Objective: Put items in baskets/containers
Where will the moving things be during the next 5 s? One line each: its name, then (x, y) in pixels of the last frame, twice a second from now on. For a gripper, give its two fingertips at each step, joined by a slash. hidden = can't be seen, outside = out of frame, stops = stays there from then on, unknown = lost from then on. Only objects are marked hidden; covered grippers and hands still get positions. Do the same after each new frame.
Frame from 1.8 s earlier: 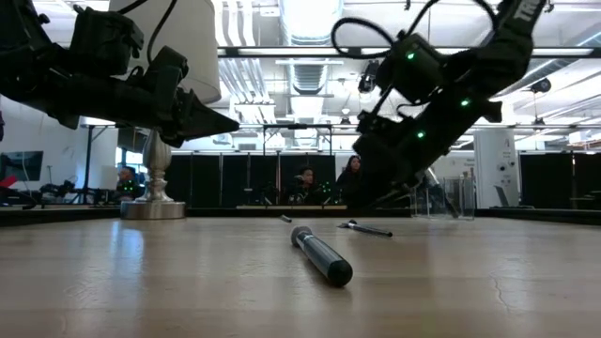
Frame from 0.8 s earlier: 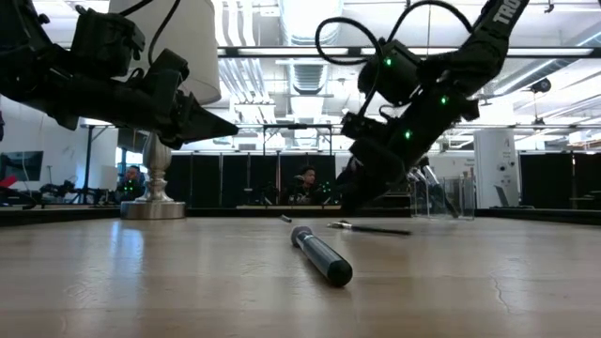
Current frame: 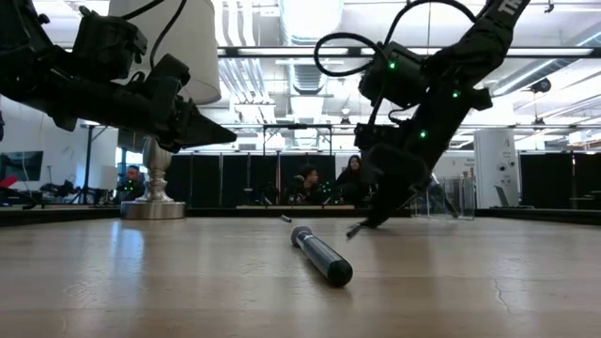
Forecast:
thin black makeup brush: (366, 223) (369, 226) (366, 227) (355, 227) (344, 226) (340, 224) (326, 196) (299, 141) (270, 79) (250, 44) (245, 50)
robot's left gripper: (235, 139)/(235, 139) (235, 138)/(235, 138) (235, 138)/(235, 138) (236, 137)/(236, 137) (236, 137)/(236, 137) (237, 145)/(237, 145) (227, 128)/(227, 128) (230, 105)/(230, 99) (234, 75)/(232, 64) (257, 59)/(256, 48) (262, 55)/(262, 53)
robot's right gripper: (370, 227)/(373, 226) (340, 198)/(343, 199) (342, 218)/(345, 218) (329, 229)/(329, 227) (317, 229)/(315, 227) (308, 230)/(308, 230) (293, 186)/(293, 186) (259, 89)/(259, 90) (253, 23)/(254, 24) outside (245, 4)/(245, 5)

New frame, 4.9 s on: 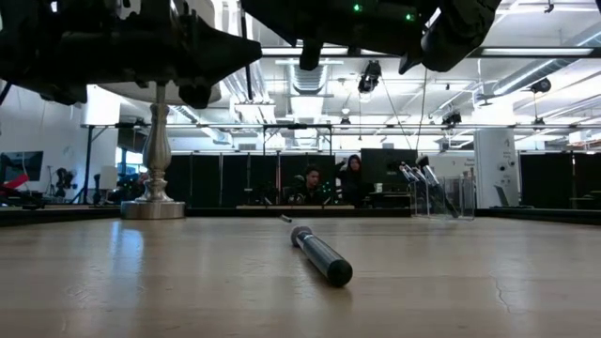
thin black makeup brush: (245, 49) (246, 67) (247, 89) (254, 95) (259, 97) (261, 97) (279, 90) (310, 80) (397, 102) (443, 138) (448, 169)
robot's left gripper: (262, 55)/(262, 50) (261, 72)/(261, 71) (253, 101)/(254, 101) (266, 108)/(267, 108) (267, 108)/(267, 108) (269, 108)/(270, 108) (269, 109)/(273, 108) (256, 93)/(261, 89) (243, 84)/(243, 84) stops
robot's right gripper: (245, 3)/(245, 4) (262, 18)/(263, 22) (297, 57)/(298, 59) (263, 57)/(272, 66) (259, 42)/(266, 50) (261, 49)/(266, 53) (263, 50)/(264, 51) (299, 36)/(299, 36) (401, 61)/(401, 61) (429, 114)/(430, 114) (429, 142)/(429, 143)

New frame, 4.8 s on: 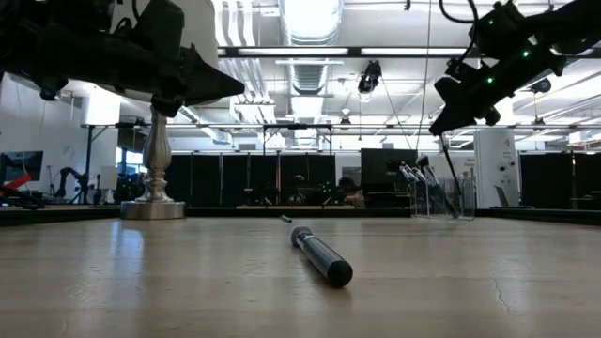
thin black makeup brush: (449, 161) (448, 177) (439, 180) (445, 190) stops
robot's left gripper: (243, 88)/(243, 88) (243, 89)/(243, 89) (243, 89)/(243, 89) (243, 91)/(243, 91) (243, 93)/(243, 93) (242, 97)/(242, 97) (257, 133)/(257, 133) (286, 162)/(286, 162) (281, 177)/(284, 177) (276, 181)/(287, 179) (278, 178)/(290, 174)
robot's right gripper: (430, 131)/(431, 131) (427, 149)/(429, 149) (425, 147)/(429, 148) (426, 126)/(427, 127) (423, 99)/(423, 99) (418, 99)/(418, 99) (418, 100)/(418, 101) (421, 111)/(421, 111) stops

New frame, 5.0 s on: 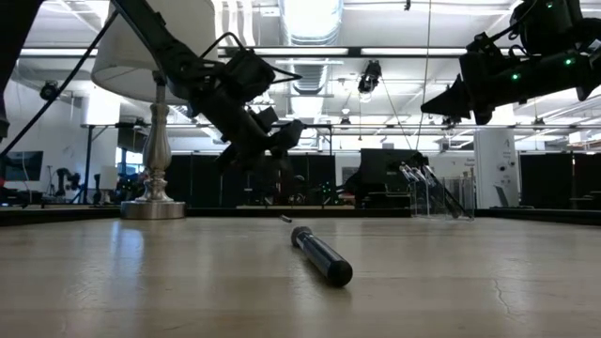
medium black and silver makeup brush: (285, 219) (285, 219) (285, 219) (266, 219) (246, 220) (254, 174) (270, 118) (287, 114) (302, 183) (315, 238) (317, 238)
robot's left gripper: (278, 178)/(290, 174) (277, 202)/(290, 201) (270, 211)/(283, 211) (274, 215)/(278, 216) (264, 219)/(264, 219) (266, 188)/(267, 188) (269, 89)/(269, 89) (286, 39)/(286, 38) (286, 38)/(286, 38) (285, 77)/(285, 77) (296, 171)/(296, 171)
robot's right gripper: (421, 110)/(421, 110) (421, 110)/(421, 110) (420, 109)/(420, 109) (420, 109)/(420, 110) (421, 112)/(421, 112) (421, 114)/(421, 114) (412, 87)/(412, 88) (345, 63)/(342, 74) (291, 59)/(290, 71) (318, 86)/(316, 89) (400, 98)/(400, 98)

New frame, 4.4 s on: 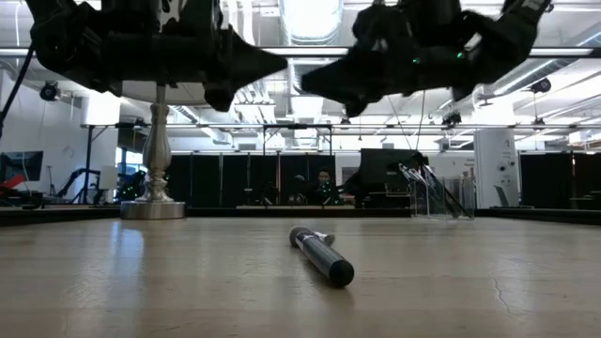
medium black and silver makeup brush: (315, 238) (317, 238) (319, 238) (317, 238) (308, 233) (302, 226) (304, 228) (305, 229) (291, 230) (284, 180) (281, 140)
robot's left gripper: (286, 64)/(286, 64) (291, 150)/(291, 150) (320, 205)/(318, 205) (337, 231)/(331, 234) (321, 231)/(315, 236) (325, 221)/(322, 223) (324, 220)/(318, 224) (326, 227)/(320, 232) (318, 234)/(317, 235) (314, 164)/(314, 164) (267, 49)/(267, 49)
robot's right gripper: (300, 79)/(299, 84) (388, 96)/(388, 96) (421, 102)/(421, 102) (422, 110)/(422, 110) (424, 108)/(423, 108) (424, 108)/(424, 108) (424, 108)/(424, 109) (424, 109)/(424, 109) (424, 107)/(424, 107) (426, 111)/(425, 111) (412, 77)/(411, 77)

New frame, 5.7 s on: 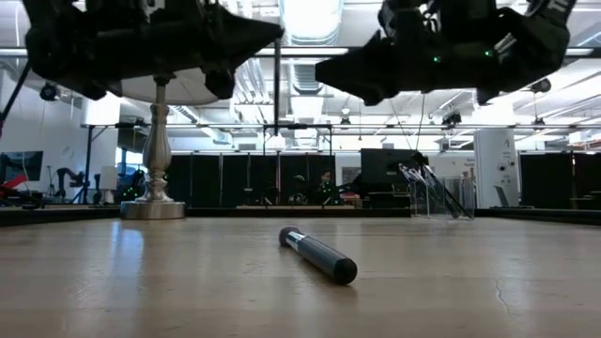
medium black and silver makeup brush: (277, 83) (277, 80) (277, 77) (273, 73) (253, 63) (242, 59) (245, 62) (267, 72) (319, 94) (379, 111) (433, 114)
robot's left gripper: (280, 32)/(280, 32) (290, 23)/(290, 23) (290, 22)/(290, 22) (290, 22)/(289, 22) (290, 24)/(290, 24) (290, 30)/(290, 30) (290, 30)/(290, 30) (290, 31)/(290, 31) (283, 39)/(283, 32) (276, 49)/(276, 46) (276, 53)/(276, 53)
robot's right gripper: (317, 70)/(316, 77) (288, 59)/(290, 69) (284, 52)/(283, 54) (279, 51)/(278, 52) (277, 47)/(277, 47) (277, 42)/(277, 42) (273, 28)/(273, 35) (273, 35)/(273, 36) (283, 50)/(283, 51) (389, 84)/(389, 84) (436, 113)/(437, 113)

